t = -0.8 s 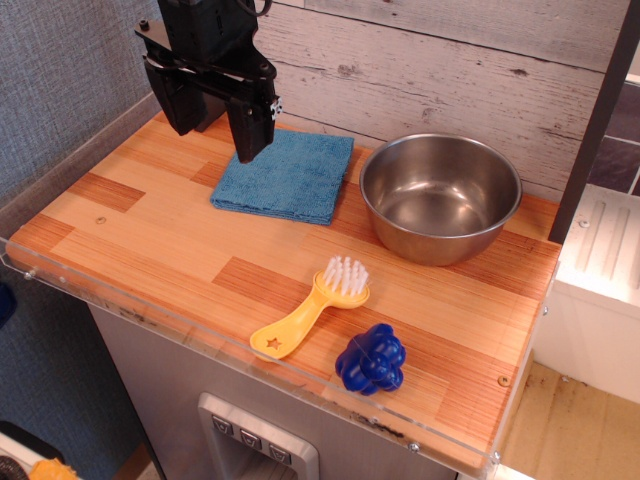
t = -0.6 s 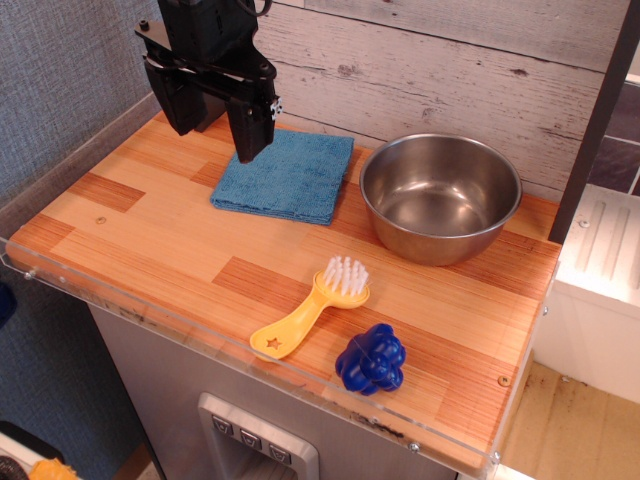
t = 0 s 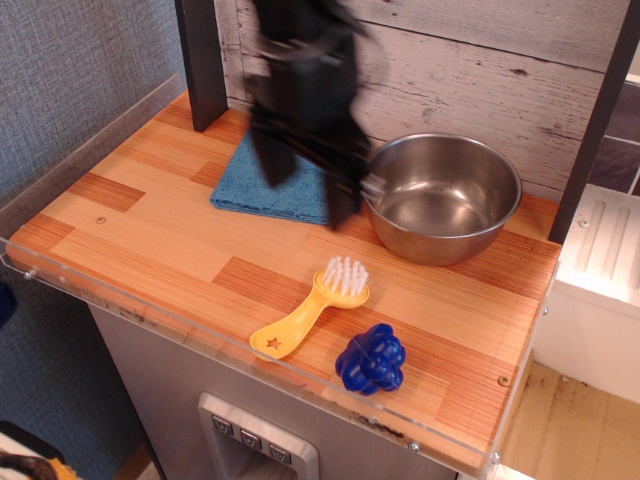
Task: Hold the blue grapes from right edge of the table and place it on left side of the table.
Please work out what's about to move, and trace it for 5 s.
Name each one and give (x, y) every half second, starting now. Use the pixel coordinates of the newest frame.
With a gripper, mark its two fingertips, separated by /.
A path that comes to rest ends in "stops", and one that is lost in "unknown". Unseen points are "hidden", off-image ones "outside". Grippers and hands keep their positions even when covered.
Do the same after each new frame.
blue toy grapes: (371, 360) (372, 360) (378, 360) (375, 344) (353, 280) (220, 162) (185, 178) (150, 193) (115, 209) stops
black robot gripper: (277, 183)/(338, 226) (372, 282)/(433, 351) (360, 323)/(416, 389) (345, 338)/(400, 397) (333, 290)/(384, 329) (194, 172)/(259, 193) (146, 162)/(211, 180) (98, 153)/(163, 166) (50, 143)/(116, 153) (50, 92)/(113, 107) (66, 85)/(121, 107)

